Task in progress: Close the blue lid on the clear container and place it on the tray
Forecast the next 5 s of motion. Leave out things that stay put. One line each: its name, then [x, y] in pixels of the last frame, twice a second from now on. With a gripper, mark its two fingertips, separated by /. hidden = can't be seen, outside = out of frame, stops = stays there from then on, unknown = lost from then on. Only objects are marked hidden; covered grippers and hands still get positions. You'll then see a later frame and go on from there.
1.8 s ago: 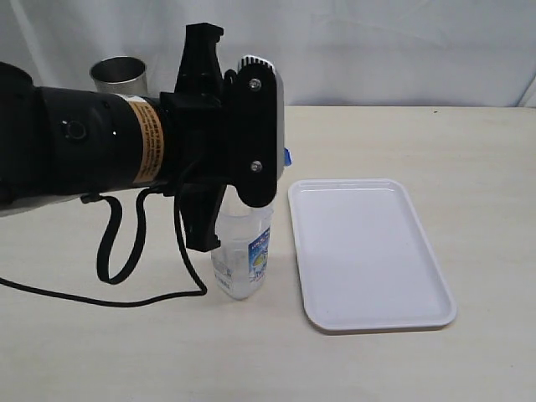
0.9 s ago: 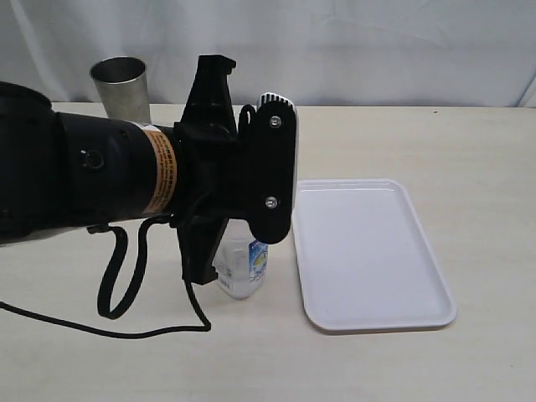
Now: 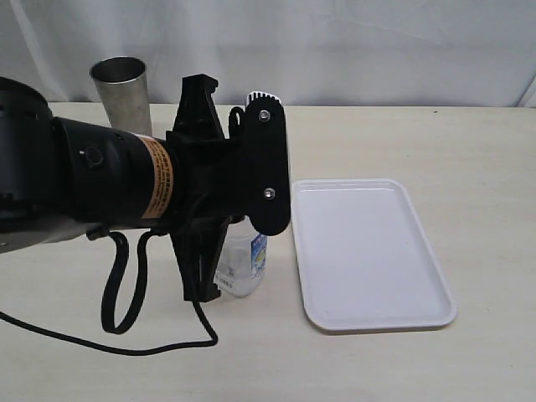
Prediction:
robot's left gripper: [259, 191]/[259, 194] [270, 202]/[270, 204] [273, 207]/[273, 210] [271, 207]/[271, 210] [264, 196]/[264, 199] [266, 208]/[266, 211] [265, 209]/[265, 212] [271, 206]/[272, 209] [277, 202]/[277, 205] [275, 190]/[275, 193] [262, 179]/[263, 182]

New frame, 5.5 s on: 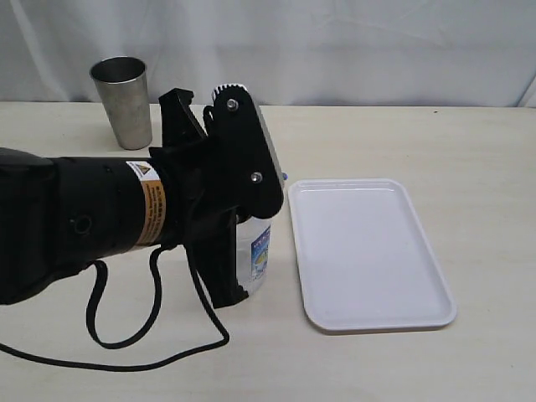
blue lid: [237, 181] [240, 193] [240, 196] [237, 195] [237, 193] stops
robot's left gripper: [266, 190]/[266, 193] [269, 209]/[269, 212] [268, 220]/[269, 223] [266, 220]/[267, 223] [258, 211]/[259, 214] [265, 208]/[265, 211] [263, 209]/[264, 212] [263, 209]/[264, 212] [265, 210]/[266, 213] [267, 211]/[268, 214] [262, 199]/[274, 227]

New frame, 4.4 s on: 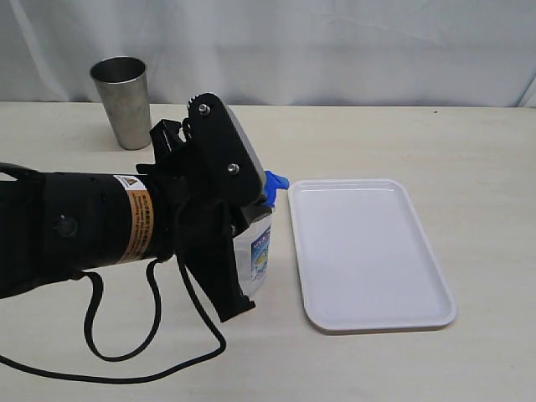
robot's left gripper: [267, 211]/[268, 214] [264, 203]/[272, 222] [257, 191]/[280, 238] [252, 187]/[277, 237] [183, 109]/[202, 136] [98, 82]/[98, 82] [155, 151]/[155, 151] [178, 179]/[178, 179] [179, 184]/[179, 184] [180, 187]/[180, 187] [183, 197]/[183, 197]
robot's right gripper: outside outside outside outside outside outside outside outside [362, 136]/[364, 135] [334, 185]/[334, 183] [295, 203]/[295, 200]

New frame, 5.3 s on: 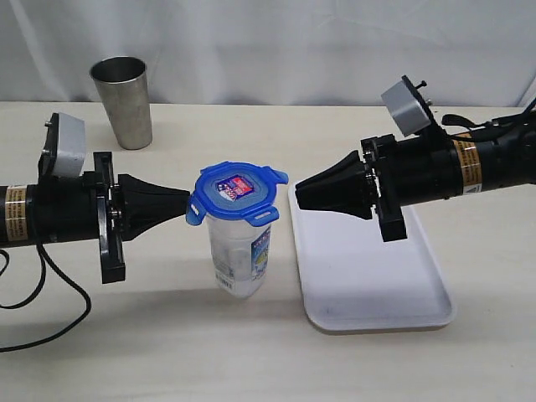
robot's left gripper: [193, 202]/[193, 202] [193, 204]/[193, 204] [194, 211]/[194, 211] [195, 217]/[195, 217] [194, 204]/[194, 204] [202, 209]/[202, 209] [200, 202]/[200, 202] [198, 203]/[198, 203] stops
robot's right gripper: [295, 201]/[295, 199] [294, 195]/[295, 192] [294, 190]/[294, 188] [294, 190]/[294, 188] [295, 183]/[296, 181] [296, 181]/[297, 179] [248, 134]/[251, 132] [223, 167]/[226, 164] [222, 175]/[224, 173] stops

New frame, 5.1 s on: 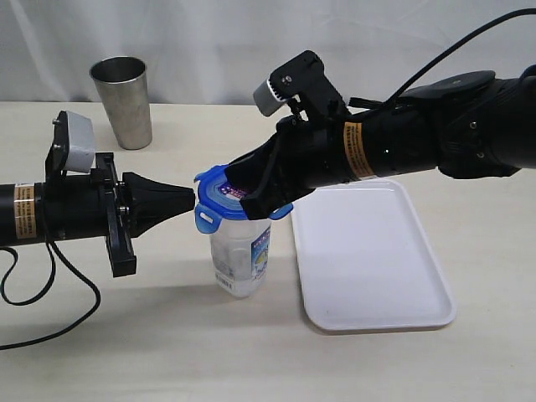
robot's left gripper: [197, 199]/[197, 199] [197, 199]/[197, 199] [197, 199]/[197, 199] [197, 198]/[197, 198] [197, 198]/[197, 198] [198, 197]/[198, 197] [177, 199]/[177, 199] [173, 213]/[186, 245] [215, 206]/[243, 269] [245, 204]/[271, 265] [246, 197]/[274, 256]
robot's right gripper: [224, 177]/[226, 175] [227, 173]/[230, 171] [226, 153]/[229, 150] [225, 189]/[228, 186] stops

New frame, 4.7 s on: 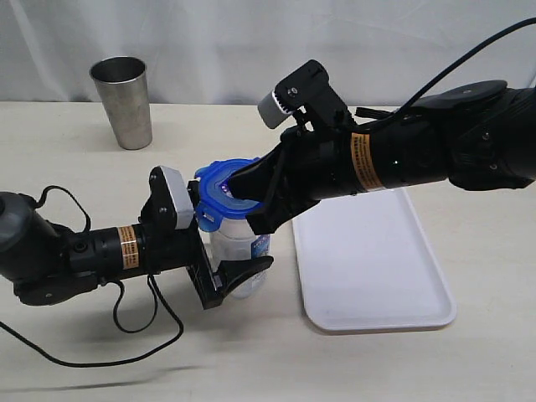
robot's left gripper: [246, 198]/[273, 258] [247, 201]/[272, 250] [247, 203]/[270, 247] [246, 203]/[270, 247] [248, 203]/[271, 248] [248, 203]/[271, 248] [248, 204]/[271, 248] [247, 203]/[270, 247] [246, 201]/[270, 244] [248, 203]/[271, 247] [249, 203]/[271, 248]
robot's right gripper: [226, 189]/[228, 187] [226, 189]/[228, 187] [227, 185]/[229, 182] [254, 99]/[277, 83] [255, 91]/[267, 88] [303, 57]/[326, 42] [193, 220]/[219, 186] [196, 222]/[215, 188] [210, 225]/[222, 191] [224, 226]/[242, 180] [213, 152]/[234, 93]

